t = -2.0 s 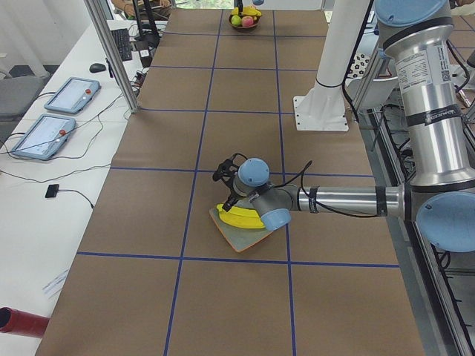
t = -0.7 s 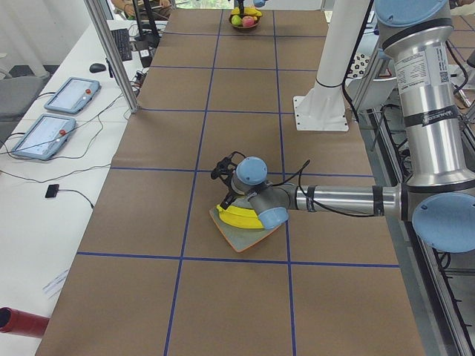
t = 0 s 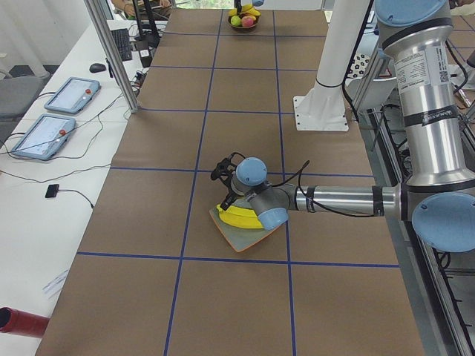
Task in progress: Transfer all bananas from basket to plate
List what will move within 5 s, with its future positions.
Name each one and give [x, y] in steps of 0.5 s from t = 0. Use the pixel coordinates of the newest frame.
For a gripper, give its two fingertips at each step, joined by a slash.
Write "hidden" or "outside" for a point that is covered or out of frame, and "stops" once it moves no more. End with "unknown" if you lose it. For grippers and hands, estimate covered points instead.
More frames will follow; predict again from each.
yellow banana: [240, 10] [231, 11] [222, 13] [214, 21] [207, 51] [206, 66] [207, 74] [210, 76] [212, 77] [214, 78] [216, 83]
robot's left gripper: [226, 204]/[240, 188] [226, 206]/[240, 189] [224, 202]/[238, 185] [218, 191]/[231, 173] [209, 170]/[219, 151] [202, 121]/[207, 101] [217, 94]/[221, 73] [223, 89]/[227, 68] [226, 86]/[231, 66] [230, 82]/[234, 67] [231, 81]/[233, 72]
robot's right gripper: [238, 16]/[237, 11] [234, 8]/[233, 4] [223, 7]/[222, 3] [208, 24]/[209, 21] [200, 54]/[202, 53] [203, 71]/[206, 72] [204, 74]/[207, 76] [210, 75]/[213, 78] [214, 73]/[217, 77] [215, 71]/[218, 76] [217, 69]/[220, 74]

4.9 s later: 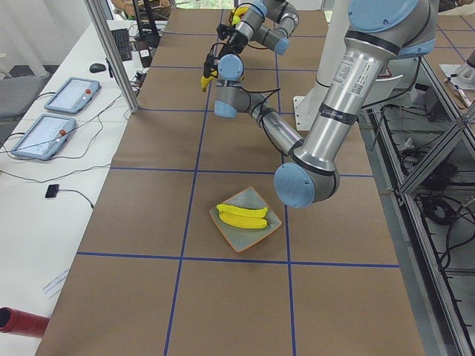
yellow banana: [215, 79] [221, 105] [227, 131] [231, 155] [229, 186] [230, 206] [234, 218] [238, 228] [242, 228] [247, 228] [248, 228]
robot's left gripper: [231, 80]/[233, 71] [232, 89]/[234, 80] [241, 125]/[244, 117] [248, 165]/[252, 156] [244, 196]/[250, 188] [239, 228]/[245, 222] [245, 241]/[252, 234] [250, 238]/[256, 232] [244, 237]/[259, 224] [232, 218]/[248, 205] [226, 211]/[242, 199]
robot's right gripper: [216, 70]/[219, 75] [220, 62]/[224, 70] [213, 59]/[217, 61] [211, 51]/[215, 48] [213, 41]/[215, 36] [216, 34]/[217, 29] [222, 21]/[221, 16] [225, 18]/[223, 13] [225, 17]/[224, 12] [228, 14]/[227, 9] [237, 10]/[234, 5]

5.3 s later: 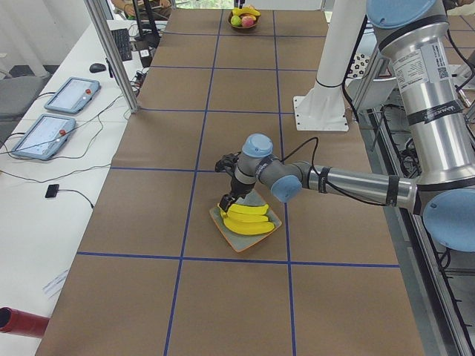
yellow banana: [247, 11] [247, 11] [247, 11] [247, 11] [245, 9] [243, 8] [239, 6] [231, 5] [223, 4] [217, 22] [211, 40]
robot's left gripper: [225, 211]/[241, 198] [224, 209]/[240, 196] [224, 208]/[240, 196] [224, 208]/[240, 196] [224, 208]/[240, 196] [224, 208]/[240, 196] [223, 208]/[239, 196] [219, 202]/[234, 189] [208, 172]/[220, 156] [212, 138]/[221, 121] [226, 98]/[233, 80]
robot's right gripper: [241, 11]/[237, 5] [242, 13]/[240, 8] [243, 14]/[241, 9] [244, 15]/[242, 10] [244, 15]/[242, 12] [240, 12]/[239, 10] [234, 3]/[233, 1] outside [219, 4]/[219, 2] [213, 21]/[214, 21] [208, 39]/[210, 39]

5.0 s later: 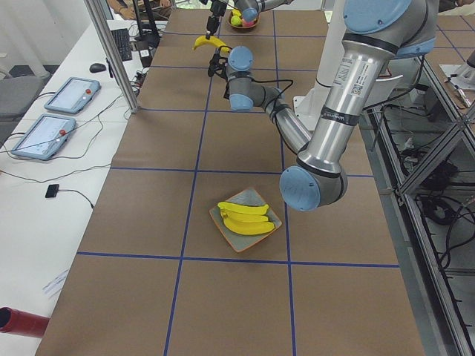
yellow banana: [211, 42] [211, 50] [220, 65] [224, 69] [228, 70] [231, 73] [232, 87] [234, 104] [237, 139] [236, 172] [232, 202]
robot's left gripper: [227, 96]/[234, 77] [235, 87]/[242, 68] [237, 85]/[244, 67] [238, 85]/[245, 66] [243, 83]/[250, 66] [246, 77]/[249, 69] [246, 83]/[249, 76] [247, 111]/[250, 104] [250, 150]/[254, 143] [245, 181]/[250, 174] [240, 218]/[245, 211]
robot's right gripper: [208, 40]/[210, 41] [211, 52]/[213, 53] [219, 64]/[222, 64] [226, 64]/[228, 65] [228, 65]/[230, 66] [230, 67]/[232, 67] [229, 59]/[232, 61] [221, 56]/[225, 56] [217, 53]/[220, 51] [215, 51]/[218, 47] [215, 50]/[218, 46]

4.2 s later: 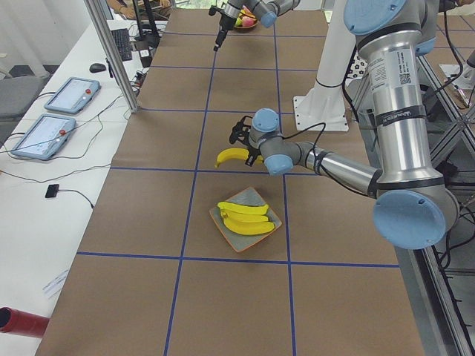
yellow banana: [238, 155] [234, 186] [230, 216] [228, 239] [233, 238] [238, 237] stops
robot's left gripper: [250, 166]/[254, 158] [243, 196]/[248, 189] [238, 238]/[244, 232] [241, 251]/[247, 245] [247, 247]/[253, 240] [245, 246]/[257, 234] [241, 240]/[256, 225] [236, 219]/[251, 203] [226, 218]/[239, 200] [212, 231]/[227, 209] [222, 257]/[231, 230]
robot's right gripper: [216, 52]/[219, 48] [215, 50]/[218, 46] [215, 50]/[218, 46] [215, 51]/[219, 47] [216, 51]/[219, 47] [215, 51]/[219, 47] [215, 51]/[218, 46] [215, 47]/[217, 42] [217, 33]/[218, 28] [227, 17]/[226, 10] [238, 9]/[238, 3]

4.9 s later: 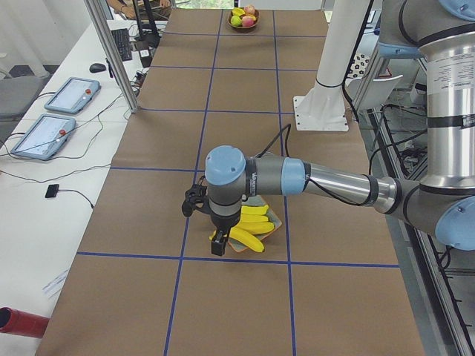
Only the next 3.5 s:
robot's left gripper: [220, 252]/[231, 225] [220, 256]/[228, 229] [219, 255]/[227, 227] [222, 256]/[229, 229] [225, 258]/[232, 231] [229, 261]/[235, 234] [238, 268]/[243, 239] [239, 267]/[244, 239]

